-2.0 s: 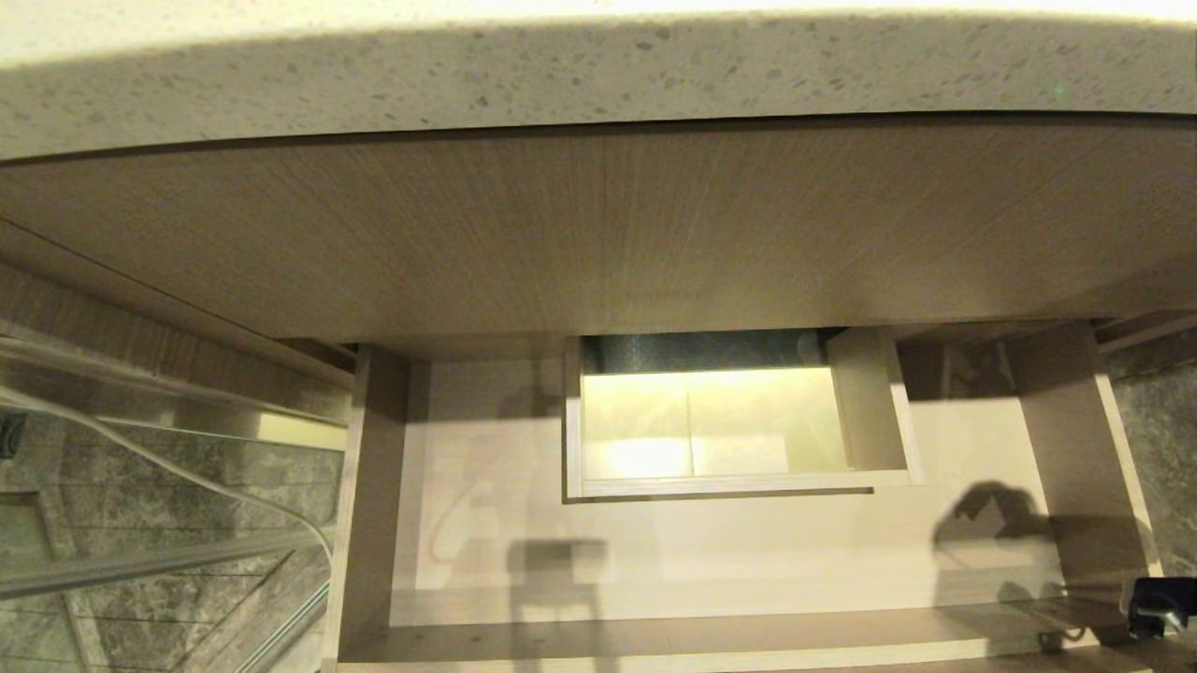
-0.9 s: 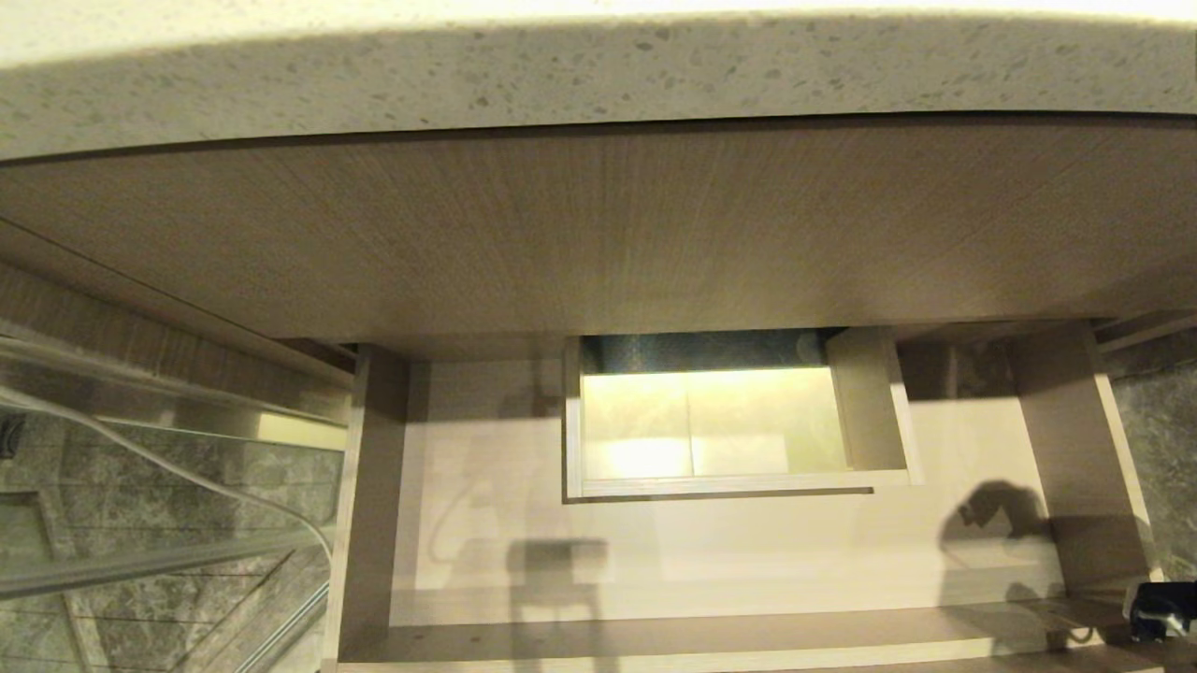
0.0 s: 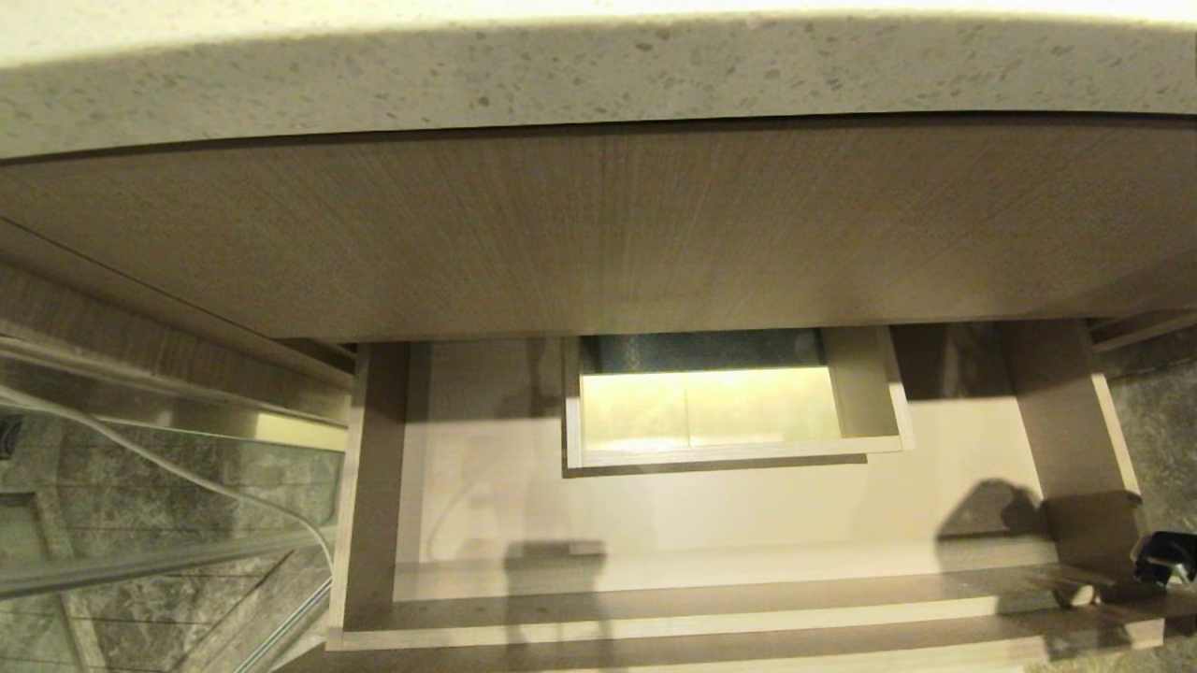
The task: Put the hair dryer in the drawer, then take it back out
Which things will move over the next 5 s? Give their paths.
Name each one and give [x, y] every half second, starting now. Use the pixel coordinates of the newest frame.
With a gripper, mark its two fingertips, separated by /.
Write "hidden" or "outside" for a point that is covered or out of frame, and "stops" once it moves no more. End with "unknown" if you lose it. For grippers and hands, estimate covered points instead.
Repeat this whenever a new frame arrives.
light wooden drawer: [735, 484] [730, 446] [726, 416] [723, 392] [721, 379] [719, 367] [717, 356] [716, 349] stops
robot's right gripper: outside [1182, 590]/[1183, 588] [1170, 529]/[1171, 527] [1170, 480]/[1171, 478] [1160, 450]/[1161, 448] [1143, 412]/[1145, 410] [1129, 353]/[1131, 351] [1131, 347]/[1133, 346] [1143, 391]/[1145, 390] [1147, 430]/[1149, 428] [1143, 439]/[1146, 437]

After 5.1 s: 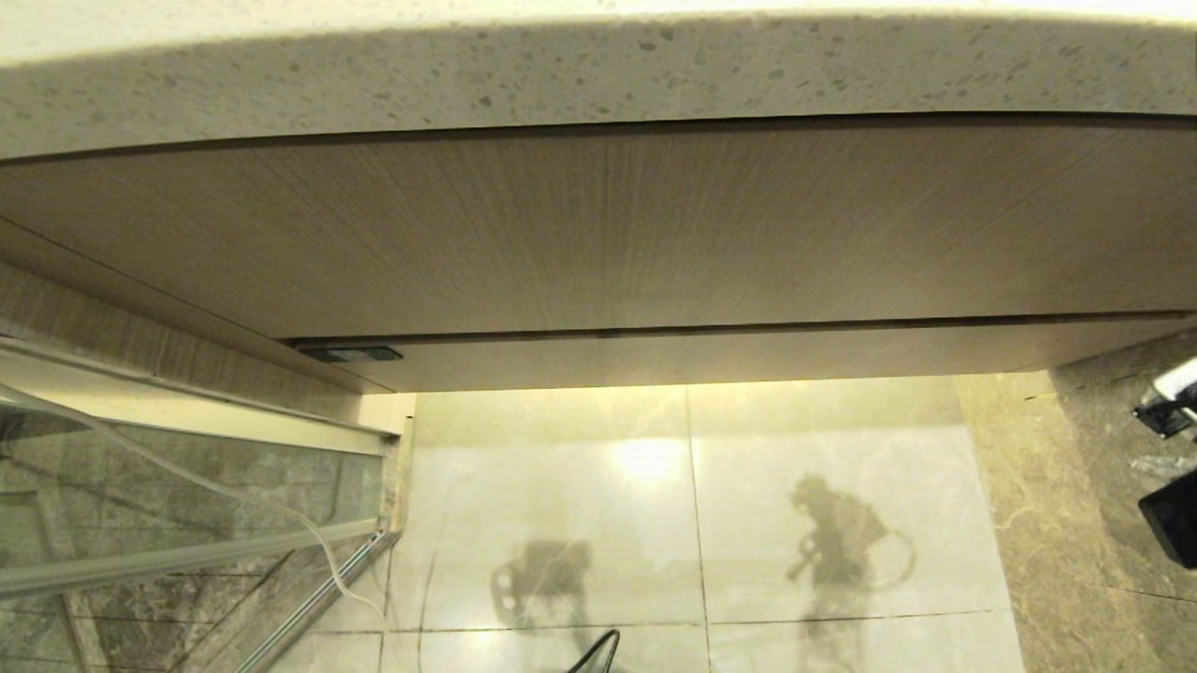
robot's right gripper: [1132, 465]/[1135, 464] [1171, 644]/[1175, 643] outside outside outside outside outside stops

